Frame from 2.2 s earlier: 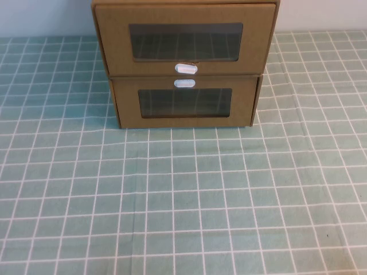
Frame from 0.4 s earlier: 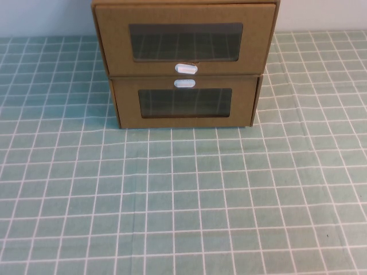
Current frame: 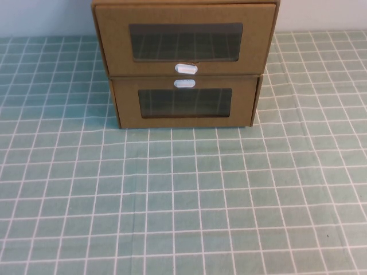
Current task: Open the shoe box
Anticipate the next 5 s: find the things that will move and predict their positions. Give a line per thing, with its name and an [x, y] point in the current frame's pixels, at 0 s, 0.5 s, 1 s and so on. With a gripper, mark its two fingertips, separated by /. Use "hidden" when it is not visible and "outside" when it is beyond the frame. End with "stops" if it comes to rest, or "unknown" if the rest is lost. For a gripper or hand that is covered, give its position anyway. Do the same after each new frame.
brown cardboard shoe box drawer: [185, 27] [185, 27] [185, 27] [186, 28] [187, 31] [186, 36] [187, 36] [187, 36] [187, 36] [187, 35] [189, 53]
right gripper: outside outside outside outside [233, 91]/[259, 41] [234, 105]/[253, 71] [214, 101]/[231, 66] [192, 104]/[205, 73] [186, 89]/[194, 68] [186, 80]/[190, 69] [188, 114]/[192, 103]

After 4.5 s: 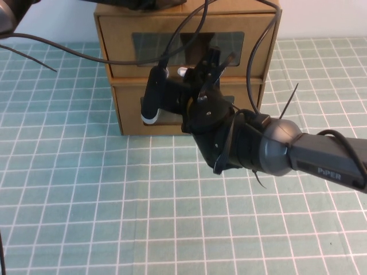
brown cardboard shoe box drawer: [188, 35] [190, 54] [192, 73] [188, 78] stops
left gripper: [186, 2]/[184, 0] [182, 1]/[180, 0] [179, 1]/[177, 0] [175, 0]/[173, 0] outside outside outside outside outside outside outside
right gripper: [186, 79]/[189, 69] [188, 116]/[192, 106] [191, 154]/[194, 143] [170, 170]/[199, 129] [174, 77]/[261, 26] outside outside outside outside outside outside

